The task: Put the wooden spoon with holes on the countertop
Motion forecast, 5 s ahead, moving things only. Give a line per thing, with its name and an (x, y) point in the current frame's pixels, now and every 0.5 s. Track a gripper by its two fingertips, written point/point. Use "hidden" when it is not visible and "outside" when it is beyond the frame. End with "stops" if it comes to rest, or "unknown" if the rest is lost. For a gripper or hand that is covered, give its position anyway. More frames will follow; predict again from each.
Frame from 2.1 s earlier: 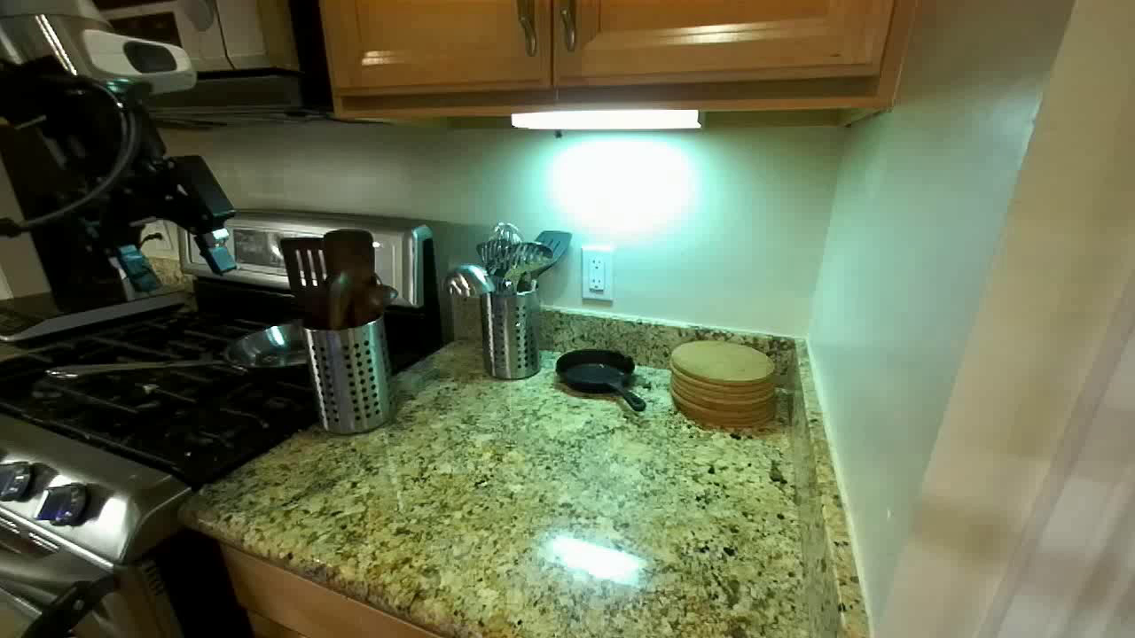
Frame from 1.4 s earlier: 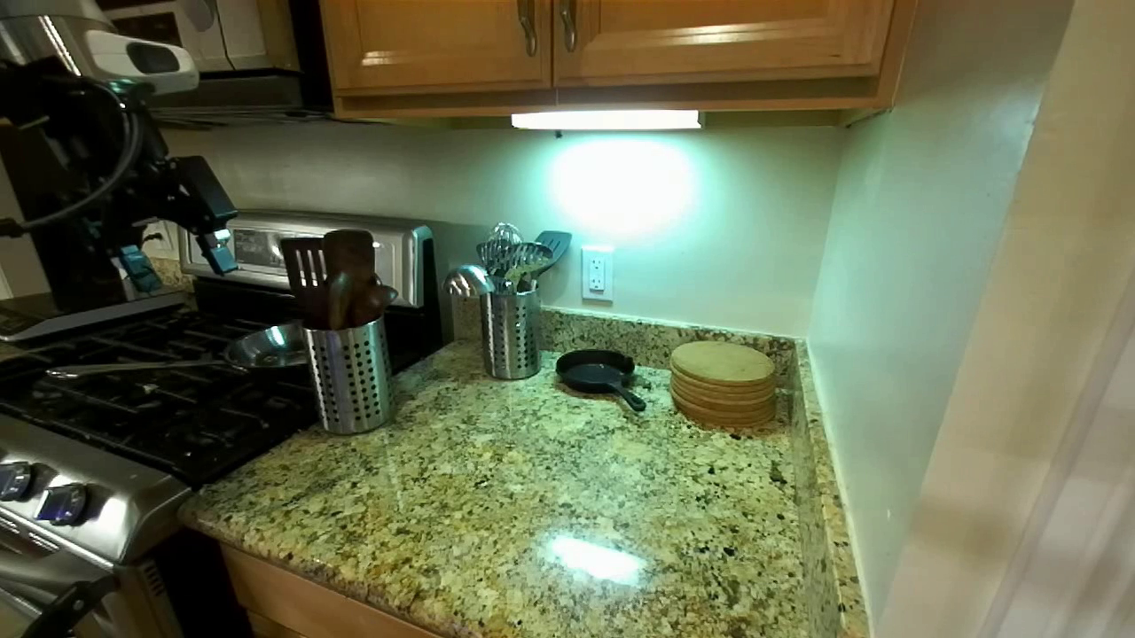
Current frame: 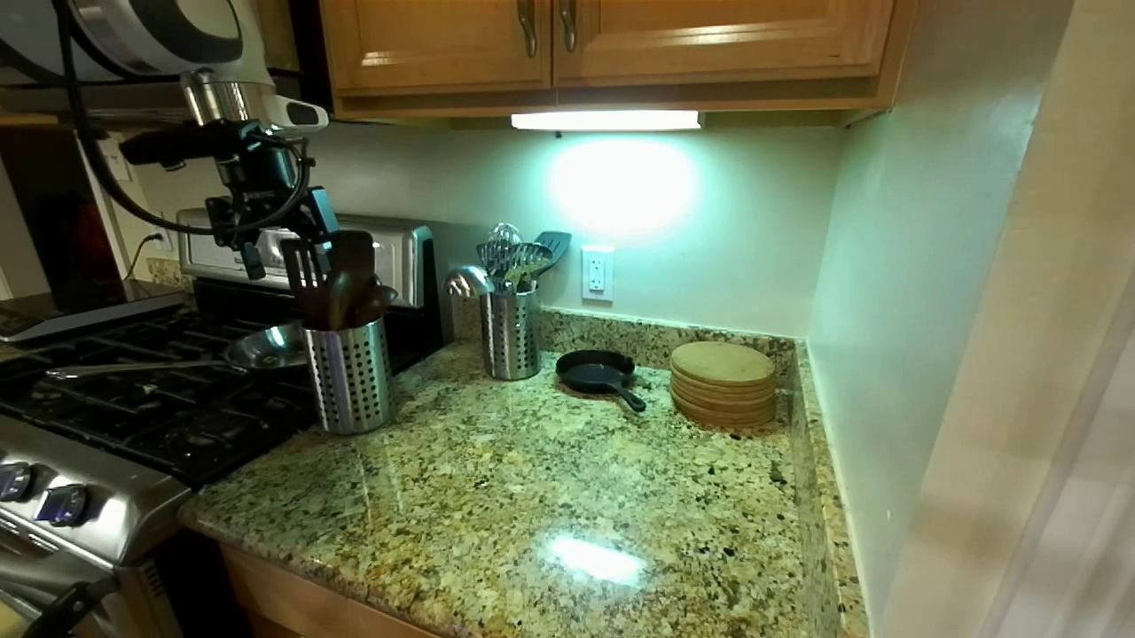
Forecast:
wooden spoon with holes: (337, 342) (337, 342) (337, 342) (337, 342) (339, 342) (340, 341) (335, 330) (324, 308) (323, 257) (329, 192) (345, 165)
gripper: (322, 272)/(262, 277) (327, 266)/(268, 271) (355, 264)/(299, 271) (368, 283)/(313, 288) (367, 293)/(331, 297) (355, 295)/(345, 296) (342, 288)/(334, 289) (332, 255)/(324, 256) (329, 198)/(320, 199) (331, 123)/(322, 126) (353, 91)/(344, 95)

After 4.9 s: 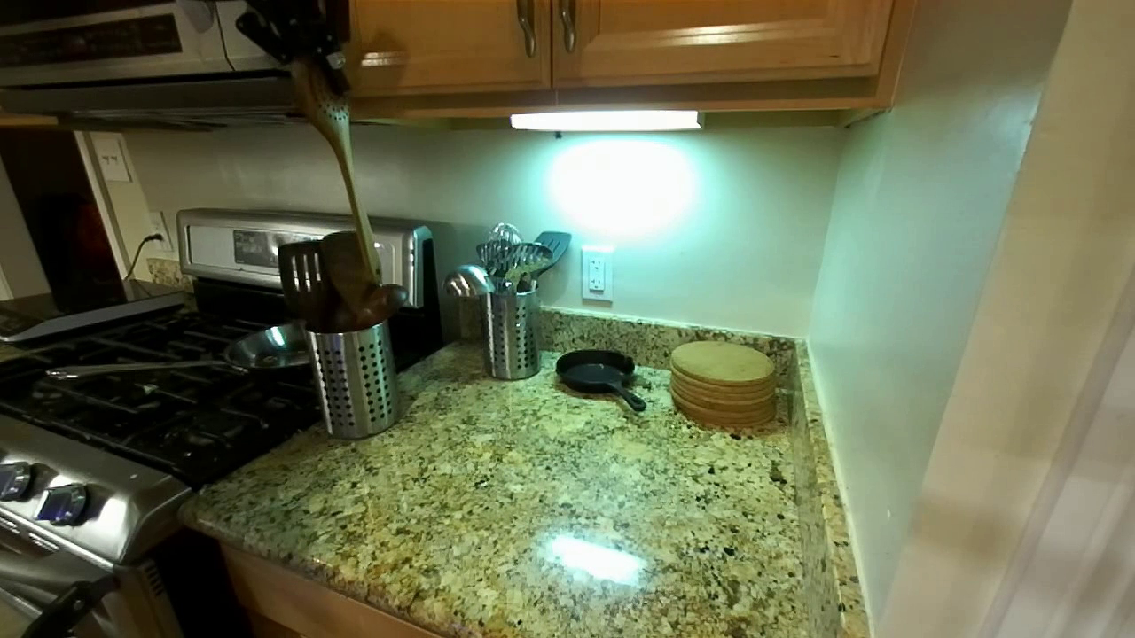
wooden spoon with holes: (340, 158) (372, 209) (408, 310) (415, 376) (410, 385) (411, 385) (425, 387) (447, 393) (454, 401) (461, 409) (451, 427)
gripper: (347, 91)/(338, 95) (392, 146)/(383, 148) (435, 259)/(425, 259) (448, 335)/(438, 333) (445, 342)/(436, 340) (445, 342)/(436, 340) (461, 347)/(452, 343) (496, 369)/(487, 364) (510, 382)/(502, 376) (508, 401)/(501, 395) (497, 431)/(491, 423)

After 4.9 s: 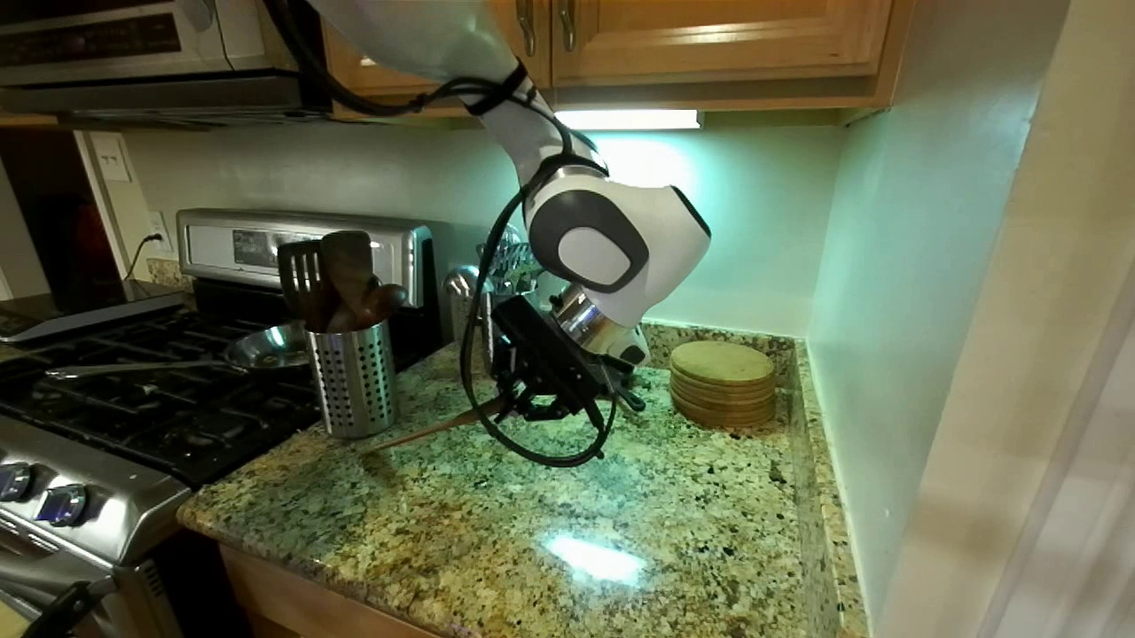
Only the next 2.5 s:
wooden spoon with holes: (454, 420) (443, 447) (443, 500) stops
gripper: (500, 423)/(494, 416) (495, 450)/(489, 441) (562, 487)/(537, 462) (627, 468)/(576, 434) (644, 401)/(581, 385) (626, 367)/(558, 365)

